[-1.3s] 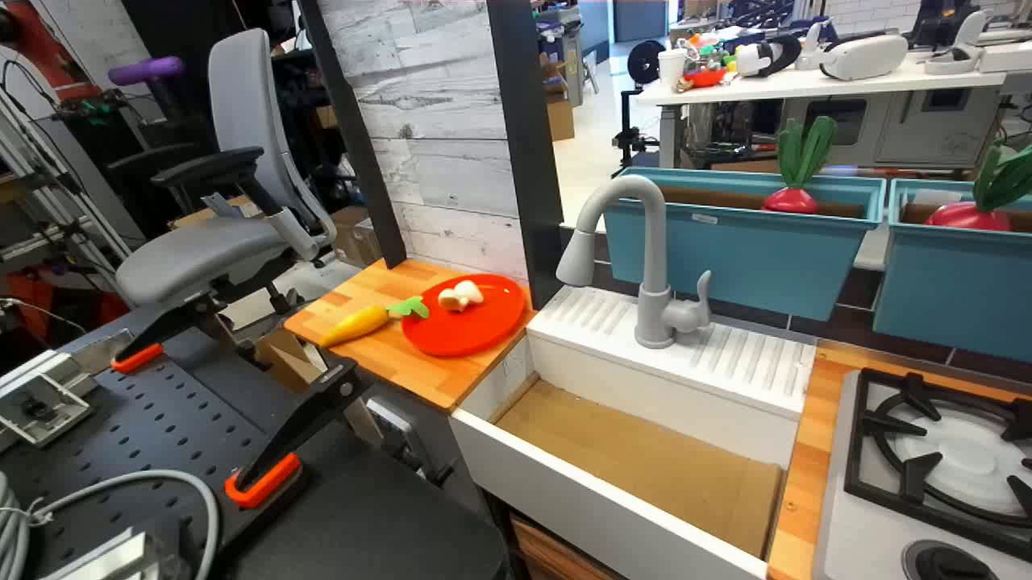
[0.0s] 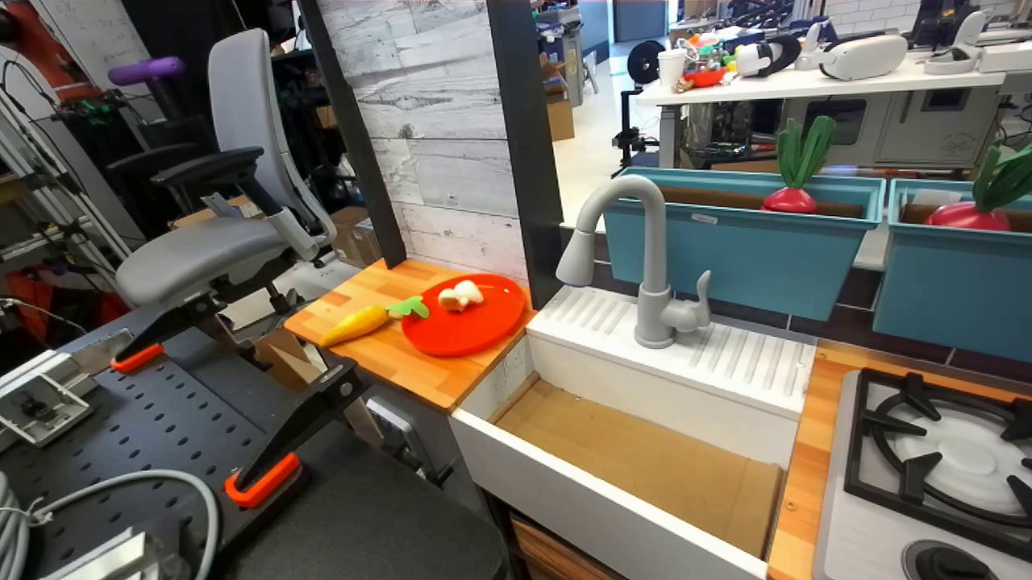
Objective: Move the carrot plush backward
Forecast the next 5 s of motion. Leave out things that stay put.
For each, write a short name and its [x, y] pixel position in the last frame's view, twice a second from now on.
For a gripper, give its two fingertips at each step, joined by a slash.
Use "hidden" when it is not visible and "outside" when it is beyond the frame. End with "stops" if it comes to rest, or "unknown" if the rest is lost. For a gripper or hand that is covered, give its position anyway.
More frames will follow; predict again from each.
orange carrot plush: [371, 321] [371, 321] [371, 321] [371, 321] [371, 321] [371, 321] [371, 319] [372, 313] [370, 301] [368, 282] [375, 254]
gripper: outside outside [187, 117]/[171, 111] [279, 221]/[264, 199] [329, 278]/[313, 256] [342, 314]/[325, 294] [350, 331]/[334, 312] [350, 331]/[344, 323] [345, 317]/[344, 315] [353, 298]/[352, 296] [357, 268]/[355, 265]

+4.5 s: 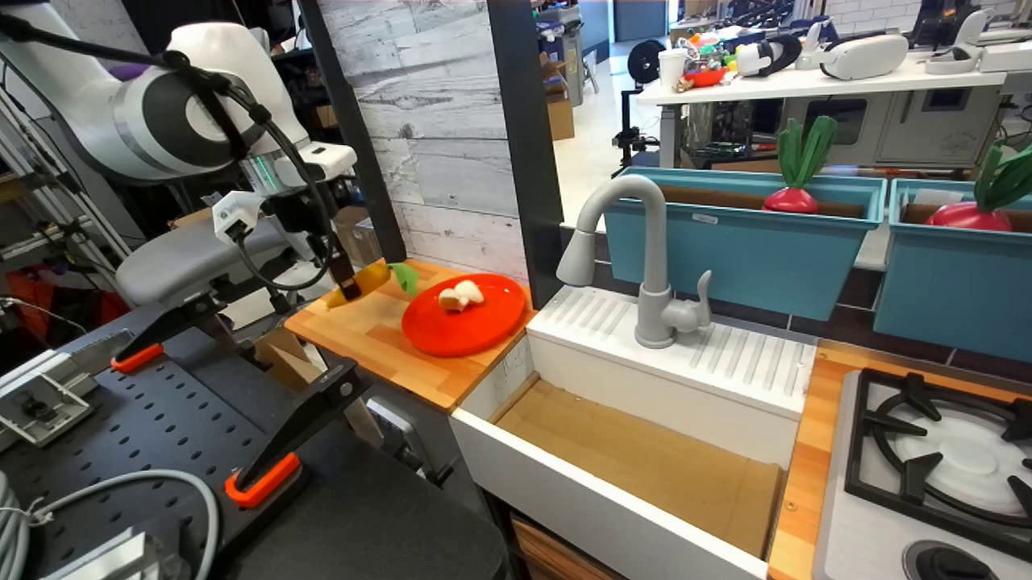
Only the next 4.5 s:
orange carrot plush: [368, 280] [376, 252] [380, 246] [387, 253] [401, 257] [413, 263] [418, 271] [418, 277] stops
gripper: [354, 296]/[352, 295] [357, 265]/[356, 263] [363, 252]/[363, 249] [366, 263]/[366, 259] [385, 264]/[386, 260] [396, 270]/[396, 267] [397, 280]/[398, 276] [397, 284]/[398, 276] [391, 290]/[395, 264] [367, 290]/[366, 258]

